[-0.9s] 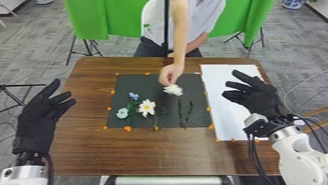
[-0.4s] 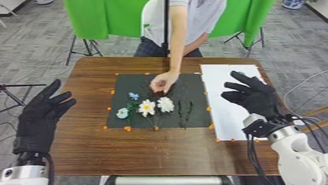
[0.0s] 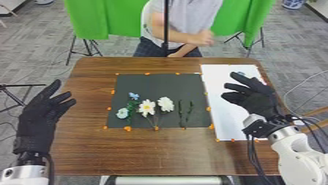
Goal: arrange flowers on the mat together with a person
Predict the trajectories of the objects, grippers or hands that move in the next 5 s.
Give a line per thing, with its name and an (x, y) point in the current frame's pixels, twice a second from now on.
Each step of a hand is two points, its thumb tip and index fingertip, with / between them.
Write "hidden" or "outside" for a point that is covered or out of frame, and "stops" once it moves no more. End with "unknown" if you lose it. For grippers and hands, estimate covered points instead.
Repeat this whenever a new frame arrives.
pink flower: (258, 85) (258, 85) (258, 85) (258, 85) (257, 84) (251, 83) (248, 86) (255, 69) (208, 77) (186, 91) (183, 101)
left robot hand: (58, 80)/(70, 94) (59, 81)/(70, 94) (60, 81)/(71, 94) (63, 80)/(75, 93) (65, 80)/(77, 93) (68, 80)/(79, 92) (70, 79)/(80, 91) (68, 80)/(78, 92) (70, 80)/(80, 93) (71, 81)/(81, 94) (73, 82)/(82, 95)
right robot hand: (231, 74)/(225, 85) (233, 78)/(229, 88) (251, 76)/(245, 84) (260, 75)/(252, 84) (261, 79)/(253, 90) (257, 81)/(249, 94) (252, 77)/(248, 90) (258, 65)/(251, 78) (211, 70)/(207, 84) (189, 82)/(188, 96) (187, 90)/(188, 103)
human hand on the left: (211, 40)/(213, 44) (163, 51)/(162, 56) stops
human hand on the right: (171, 54)/(168, 57) (170, 52)/(167, 57) (160, 49)/(156, 54) (157, 49)/(152, 53) (159, 50)/(154, 53) (160, 50)/(156, 54) (161, 50)/(157, 54) (169, 54)/(167, 57) stops

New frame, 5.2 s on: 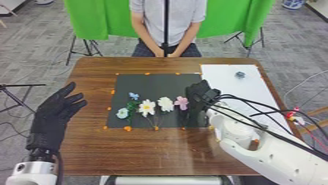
dark blue flower: (240, 75) (240, 75) (240, 75) (240, 75) hidden (196, 107) stops
right robot hand: (187, 90)/(189, 104) (194, 84)/(192, 93) (218, 80)/(218, 90) (225, 82)/(221, 92) stops
human hand on the left: (163, 52)/(162, 57) (183, 43)/(180, 48) (194, 40)/(192, 46) (197, 40)/(194, 46) (237, 78)/(241, 77) (196, 95)/(198, 96) (203, 53)/(201, 58) (163, 51)/(161, 56) (165, 50)/(164, 55) (168, 45)/(169, 51) (163, 50)/(163, 55)
human hand on the right: (169, 54)/(167, 57) (171, 54)/(168, 57) (171, 54)/(168, 57) (171, 53)/(168, 56) (171, 53)/(168, 56) (171, 54)/(168, 56) (170, 54)/(167, 57) (169, 53)/(167, 57) (167, 52)/(165, 56) (162, 50)/(159, 54) (161, 51)/(158, 55)

